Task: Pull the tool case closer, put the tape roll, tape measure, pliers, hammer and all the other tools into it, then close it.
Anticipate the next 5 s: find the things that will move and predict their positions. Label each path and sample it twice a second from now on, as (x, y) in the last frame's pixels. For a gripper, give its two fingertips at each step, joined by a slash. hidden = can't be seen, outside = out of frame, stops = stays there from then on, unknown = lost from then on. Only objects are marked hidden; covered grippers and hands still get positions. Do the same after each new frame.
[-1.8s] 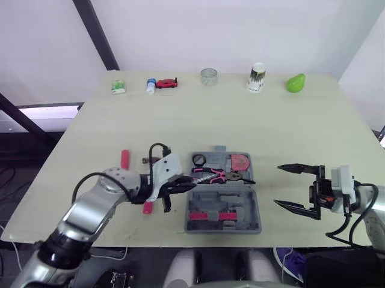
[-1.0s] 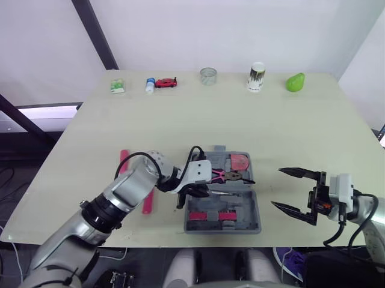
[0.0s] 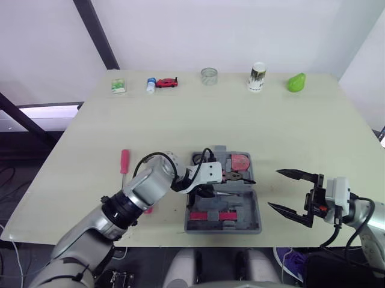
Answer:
left gripper: (213, 192)/(214, 196) (215, 186)/(217, 190) (218, 179)/(219, 183) (219, 176)/(220, 179) (216, 185)/(217, 188) (216, 190)/(217, 193) (218, 191)/(218, 193) (218, 191)/(219, 194) (215, 183)/(216, 185) (185, 173)/(187, 176) (125, 186)/(132, 189)
right gripper: (276, 170)/(267, 202) (276, 171)/(267, 202) (276, 171)/(267, 202) (275, 171)/(266, 202) (275, 171)/(266, 202) (275, 171)/(266, 202) (275, 171)/(267, 203) (276, 171)/(267, 203) (276, 171)/(267, 202) (292, 174)/(279, 200) (324, 185)/(305, 200)

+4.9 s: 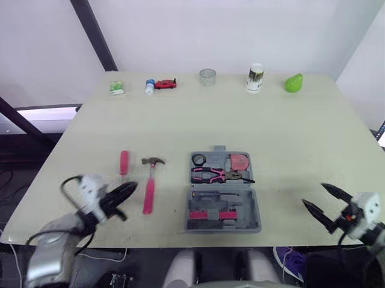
left gripper: (133, 182)/(137, 184) (95, 204)/(112, 209) (89, 203)/(114, 210) (122, 180)/(146, 185) (138, 171)/(162, 172) (146, 167)/(168, 166) (147, 167)/(167, 166) (151, 167)/(161, 164) (151, 165)/(159, 164) (150, 165)/(156, 164) (149, 166)/(154, 165)
right gripper: (321, 183)/(301, 199) (338, 193)/(318, 207) (334, 193)/(317, 210) (307, 177)/(294, 203) (291, 164)/(279, 193) (281, 163)/(273, 194) stops

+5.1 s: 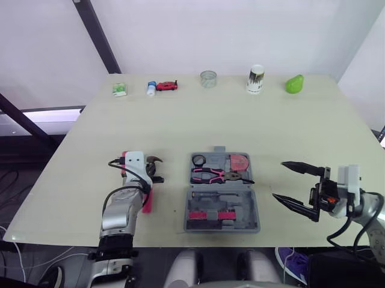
pink-handled hammer: (150, 184) (174, 184) (198, 184) (215, 188) (220, 196) (223, 199) (224, 199) (224, 200) (223, 203) stops
left gripper: (149, 166)/(154, 165) (183, 171)/(187, 173) (217, 176)/(220, 181) (239, 184)/(240, 191) (243, 197)/(241, 204) (246, 201)/(244, 208) (248, 201)/(245, 208) (248, 202)/(246, 208) (249, 203)/(247, 210) (249, 201)/(246, 210) (249, 192)/(247, 201)
right gripper: (280, 163)/(272, 194) (279, 163)/(271, 194) (278, 164)/(269, 194) (278, 165)/(268, 194) (279, 167)/(268, 196) (288, 175)/(277, 205) (294, 178)/(289, 209) (292, 178)/(286, 209) stops

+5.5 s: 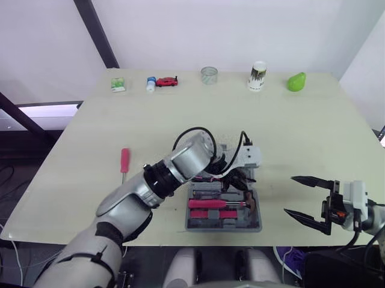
left gripper: (249, 182)/(248, 191) (245, 180)/(245, 183) (235, 187)/(235, 190) (238, 199)/(238, 202) (244, 205)/(244, 208) (246, 204)/(245, 207) (245, 202)/(245, 205) (242, 201)/(241, 204) (242, 204)/(241, 207) (235, 195)/(235, 198) (228, 187)/(228, 190)

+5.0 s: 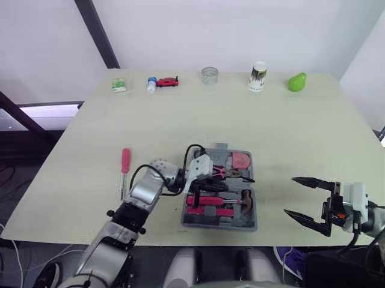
pink-handled screwdriver: (125, 175) (125, 175) (125, 175) (125, 175) (125, 175) (125, 175) (125, 175) (125, 175) (125, 175) (133, 184) (143, 195)
left gripper: (228, 187)/(228, 190) (223, 196)/(223, 199) (222, 199)/(222, 202) (210, 193)/(212, 196) (151, 169)/(163, 176) (76, 204)/(99, 205) (55, 214)/(83, 213) (91, 181)/(117, 181) (110, 170)/(135, 169) (126, 177)/(143, 176) (141, 188)/(151, 187)
right gripper: (291, 178)/(283, 209) (291, 177)/(283, 208) (291, 176)/(283, 208) (295, 174)/(286, 204) (316, 174)/(302, 197) (354, 196)/(333, 209) (362, 203)/(341, 215) (328, 185)/(313, 206) (296, 174)/(290, 207) (288, 172)/(284, 206) (286, 172)/(281, 204)

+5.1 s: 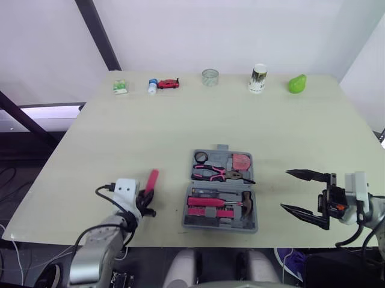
pink-handled screwdriver: (146, 197) (156, 209) (156, 209) (156, 209) (156, 209) (156, 209) (156, 209) (156, 209) (155, 210) (143, 211) (129, 212)
left gripper: (144, 190)/(153, 190) (153, 202)/(165, 201) (148, 194)/(171, 195) (145, 175)/(170, 182) (139, 186)/(165, 188) (132, 195)/(158, 195) (133, 198)/(157, 199) (146, 198)/(167, 200) (149, 200)/(164, 202) (139, 201)/(146, 201) (123, 202)/(131, 201)
right gripper: (286, 172)/(280, 204) (283, 169)/(278, 202) (283, 169)/(278, 202) (281, 170)/(276, 202) (281, 168)/(275, 200) (280, 168)/(274, 200) (277, 173)/(275, 208) (274, 178)/(275, 216) (273, 176)/(273, 213) stops

